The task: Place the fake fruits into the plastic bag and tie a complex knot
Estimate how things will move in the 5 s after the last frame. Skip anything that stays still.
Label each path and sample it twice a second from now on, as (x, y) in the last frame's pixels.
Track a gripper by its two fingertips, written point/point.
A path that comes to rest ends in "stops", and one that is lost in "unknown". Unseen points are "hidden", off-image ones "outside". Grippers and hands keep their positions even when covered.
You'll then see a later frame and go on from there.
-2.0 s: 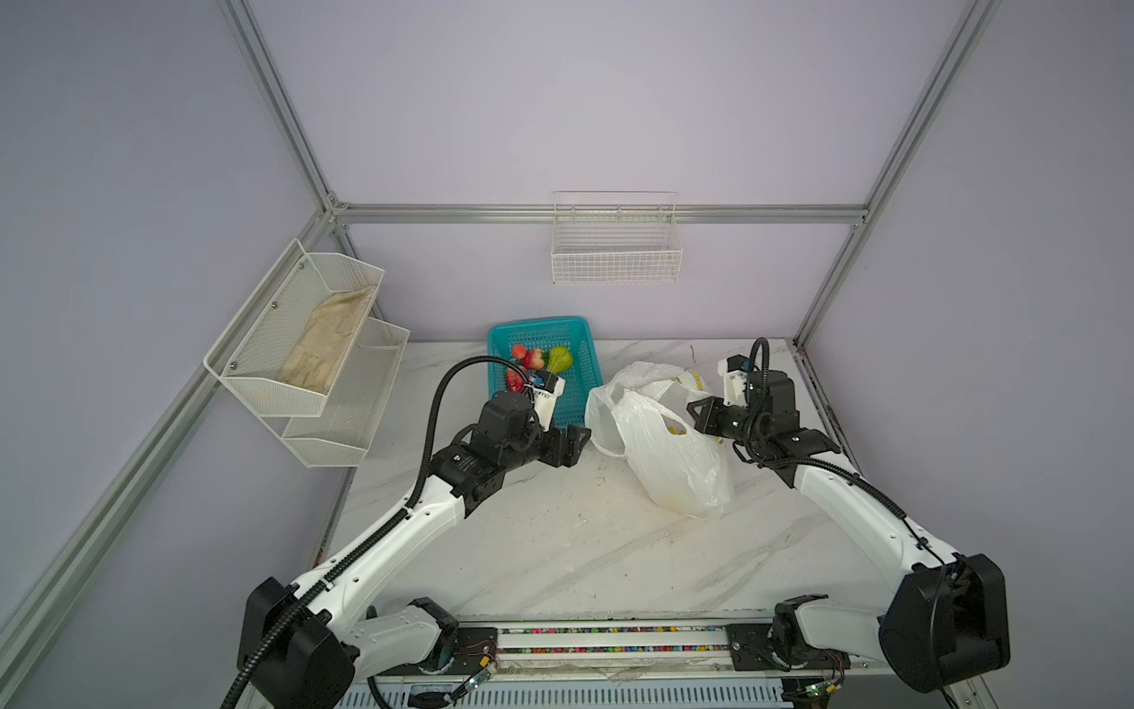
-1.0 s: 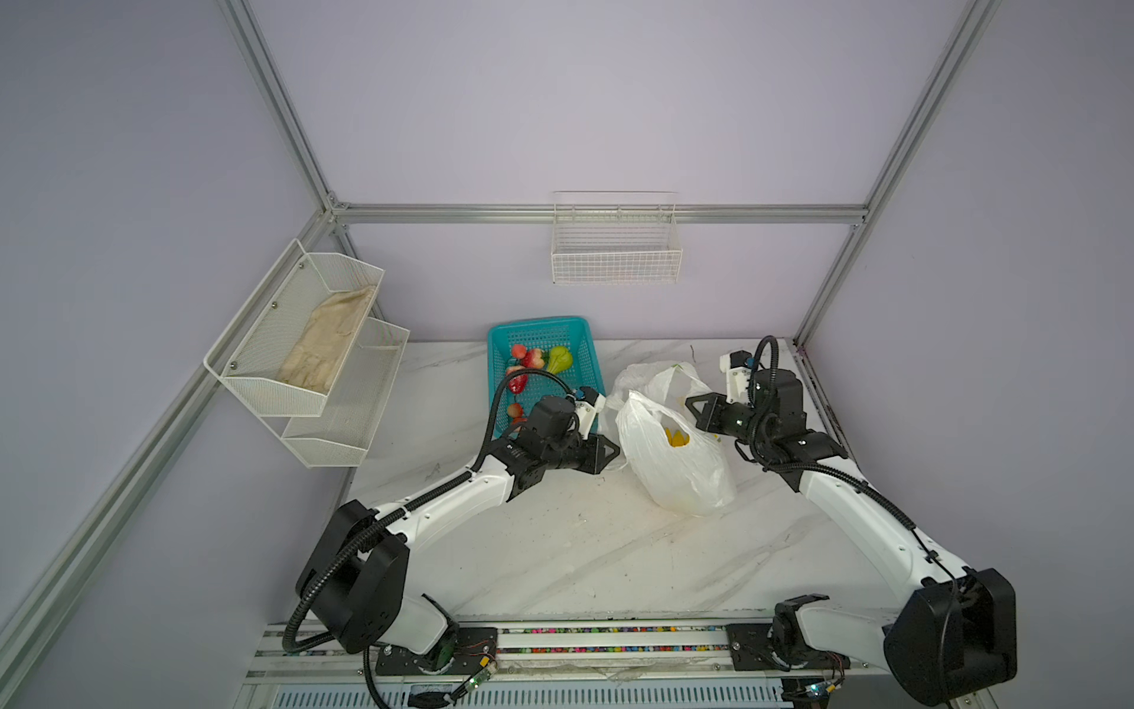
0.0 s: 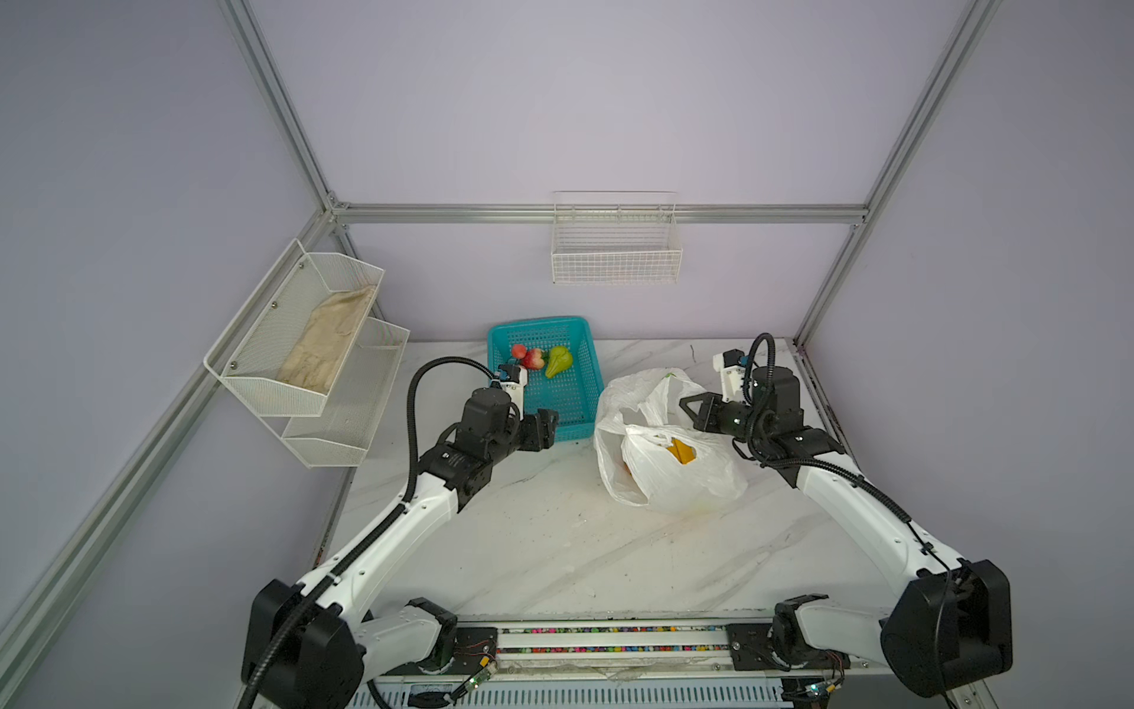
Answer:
robot's left gripper: (526, 414)/(558, 416) (519, 400)/(550, 407) (512, 419)/(543, 426) (520, 427)/(543, 432) (525, 412)/(545, 415) (537, 423)/(561, 427) (610, 459)/(630, 470) (640, 445)/(660, 455) (636, 445)/(659, 457) (618, 439)/(646, 453) (564, 417)/(593, 428)

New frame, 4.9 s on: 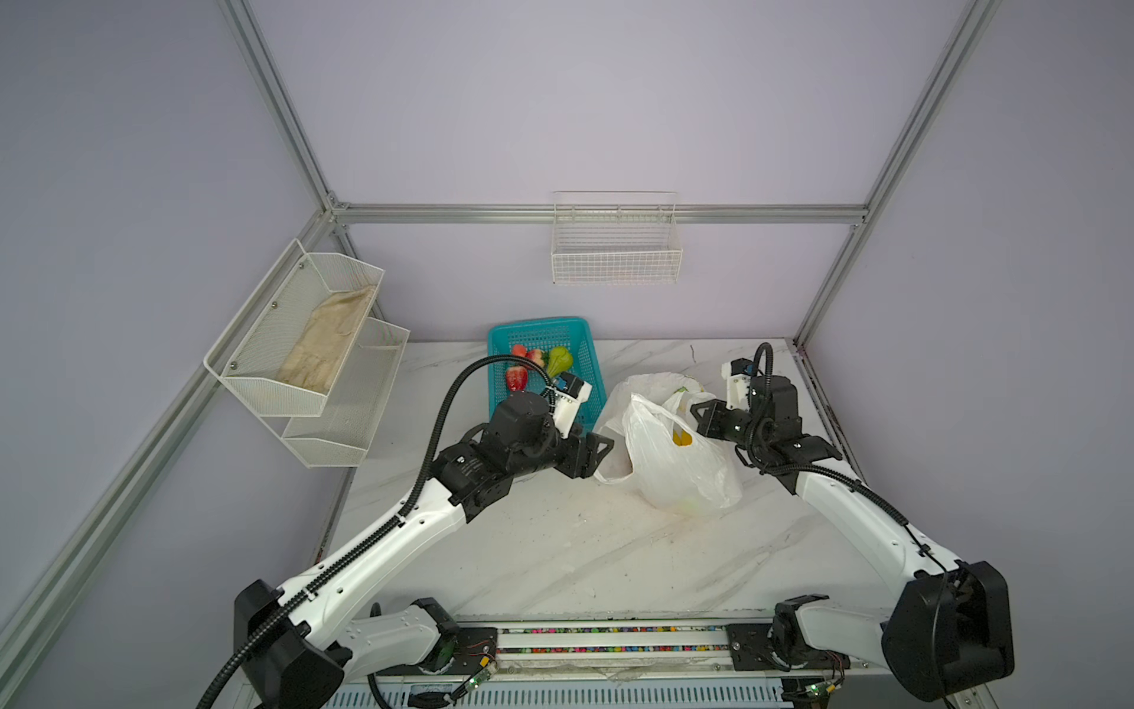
large red strawberry: (516, 378) hidden hidden hidden (521, 379) hidden (576, 415) (603, 439) (610, 445) hidden hidden
robot's left gripper: (583, 429)/(611, 443) (516, 387)/(546, 388) (505, 377)/(532, 379) (508, 377)/(533, 380) (511, 374)/(530, 376) (509, 356)/(531, 355) (556, 399)/(579, 402) (598, 437)/(619, 445) (601, 443)/(621, 448) (599, 460)/(618, 465) (640, 465)/(657, 477)

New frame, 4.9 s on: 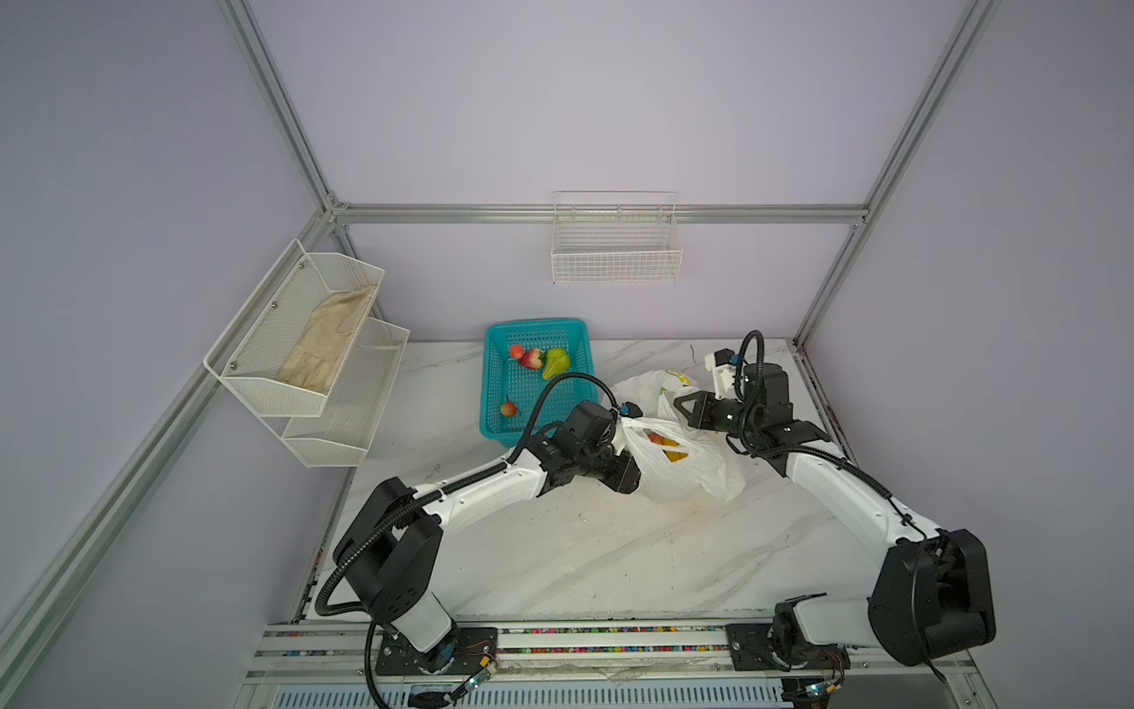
green pear: (556, 362) (556, 362) (556, 362) (556, 362) (556, 362) (556, 362) (556, 363) (557, 358) (558, 353) (571, 381) (592, 426)
robot's left gripper: (634, 465)/(651, 476) (643, 465)/(660, 476) (639, 456)/(662, 473) (589, 410)/(615, 424) (539, 383)/(567, 387) (546, 359)/(571, 366) (552, 351)/(575, 359) (556, 357)/(574, 364) (554, 349)/(573, 355) (547, 366)/(567, 369) (591, 420)/(612, 431)

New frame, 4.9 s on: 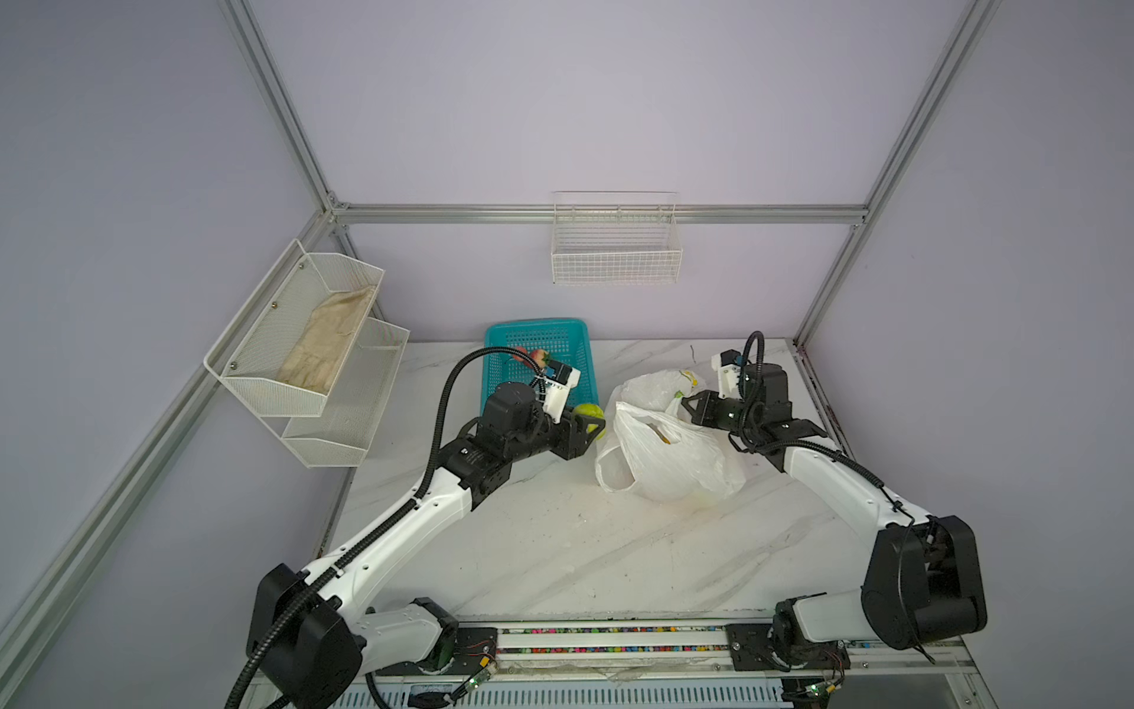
green pear: (588, 420) (606, 450) (617, 468) hidden hidden hidden (622, 475) stops
robot's left gripper: (581, 413)/(602, 422) (602, 445)/(622, 457) (611, 464)/(631, 473) (646, 444)/(665, 453) (649, 435)/(670, 446) (633, 430)/(660, 446) (575, 411)/(601, 421) (530, 378)/(557, 384) (538, 352)/(559, 363) stops

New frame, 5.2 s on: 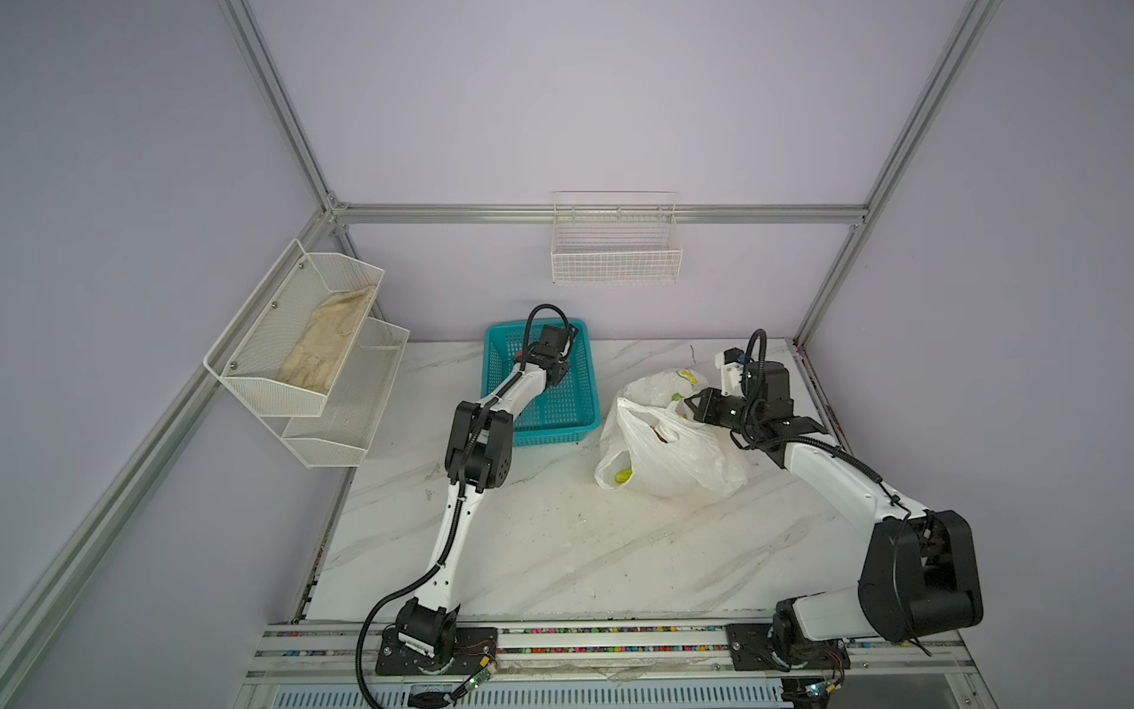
white plastic bag: (670, 438) (670, 438) (670, 438) (677, 437) (679, 439) (678, 441) (677, 442) (677, 443) (677, 443) (676, 443) (647, 447)
green pear: (622, 475) (622, 475) (622, 475) hidden hidden hidden hidden hidden hidden hidden (675, 480)
red strawberry with green top: hidden hidden (595, 432) (627, 454) (638, 466) hidden hidden (621, 475) (620, 475) hidden hidden
yellow-orange fruit: hidden hidden hidden (663, 438) hidden hidden hidden hidden hidden hidden (684, 487)
robot's left gripper: (541, 355)/(555, 366) (548, 358)/(567, 366) (585, 429)/(605, 437) (627, 455)/(645, 464) (628, 462)/(646, 469) (627, 461)/(652, 470) (603, 446)/(632, 457) (594, 473)/(620, 479) (600, 482)/(610, 484) (657, 464)/(657, 465) (663, 480)/(663, 481)
robot's right gripper: (687, 398)/(688, 398) (691, 396)/(691, 396) (690, 396)/(690, 396) (689, 396)/(689, 396) (689, 398)/(689, 398) (687, 401)/(688, 401) (687, 402)/(687, 403) (686, 403)/(687, 403) (687, 403)/(687, 403) (691, 375)/(691, 375) (623, 380)/(624, 380)

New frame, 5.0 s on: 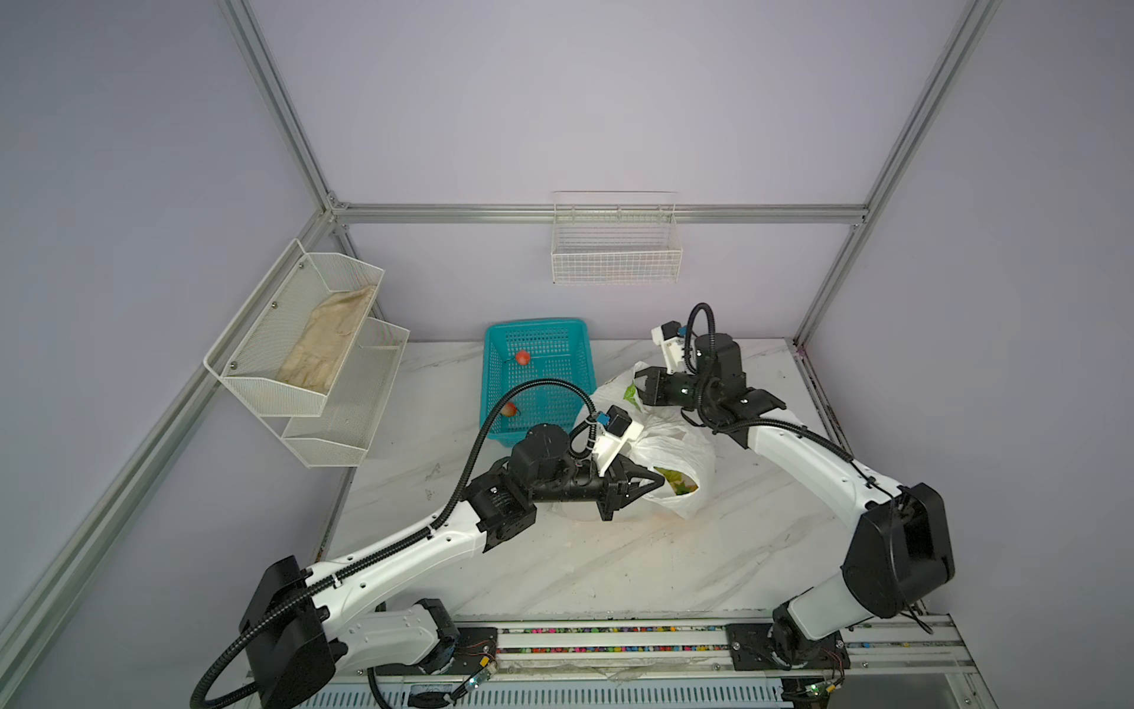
white plastic bag: (647, 447) (626, 468) (618, 465) (613, 464) (612, 464) (613, 463) (610, 464) (610, 465) (610, 466) (611, 464) (619, 455)
green pear: (675, 480) hidden hidden hidden hidden (645, 471) stops
yellow-orange fruit: (684, 487) (647, 491) (631, 475) hidden hidden (622, 475) (621, 476) (621, 476) (622, 475) (622, 475) hidden
robot's left gripper: (663, 480)/(664, 481) (624, 480)/(624, 480) (603, 462)/(604, 462) (602, 460)/(603, 461) (602, 460)/(602, 461) (566, 450)/(590, 460) (576, 419)/(604, 433) (599, 415)/(623, 433) (611, 426)/(626, 439) (614, 427)/(624, 438) (616, 395)/(616, 396)
robot's right gripper: (623, 380)/(624, 380) (614, 382)/(634, 379) (649, 379)/(677, 369) (600, 441)/(621, 416) (599, 434)/(610, 422) (643, 422)/(643, 422) (657, 426)/(657, 426) (663, 422)/(663, 422) (671, 419)/(671, 419) (673, 416)/(673, 416) (688, 410)/(688, 410)

